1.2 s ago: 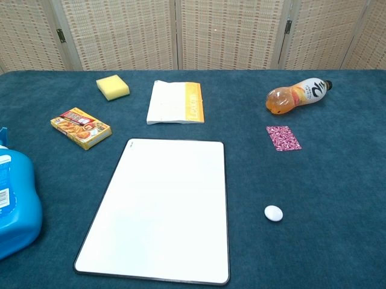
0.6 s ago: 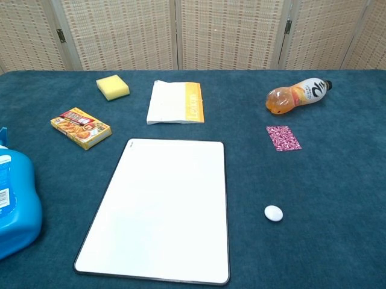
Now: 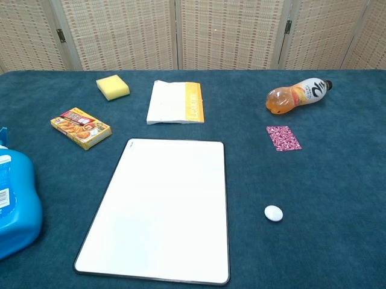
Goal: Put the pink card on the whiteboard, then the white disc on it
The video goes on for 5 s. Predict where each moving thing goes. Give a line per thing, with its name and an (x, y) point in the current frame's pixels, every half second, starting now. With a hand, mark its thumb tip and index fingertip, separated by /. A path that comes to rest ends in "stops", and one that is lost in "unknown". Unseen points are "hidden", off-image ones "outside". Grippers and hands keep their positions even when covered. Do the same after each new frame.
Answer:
pink patterned card: (283, 138) (283, 138) (283, 138) (283, 138) (283, 138) (283, 138) (284, 138) (286, 140) (277, 138) (212, 156) (179, 171)
robot hand: outside (345, 137)/(315, 91) (305, 142)/(282, 109) (299, 152)/(281, 119) (289, 154)/(271, 119) (287, 155)/(270, 125) (288, 154)/(272, 125) (289, 153)/(274, 127) (278, 150)/(262, 126) (221, 171)/(196, 142) (200, 180)/(165, 139)

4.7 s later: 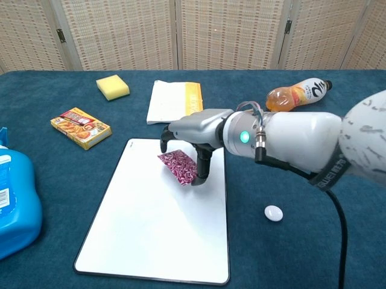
pink patterned card: (180, 167) (179, 175) stops
white disc: (273, 213) (273, 213) (273, 213) (273, 213) (273, 213) (273, 213) (272, 212) (261, 196) (216, 178) (182, 169) (172, 169)
robot hand: (193, 184)/(163, 151) (207, 176)/(167, 129) (289, 199)/(253, 172) (289, 217)/(256, 191) (286, 225)/(259, 203) (281, 223)/(261, 206) (279, 222)/(261, 207) (268, 207)/(252, 191) (221, 187)/(208, 173) (187, 177)/(175, 164) (189, 160)/(162, 131)

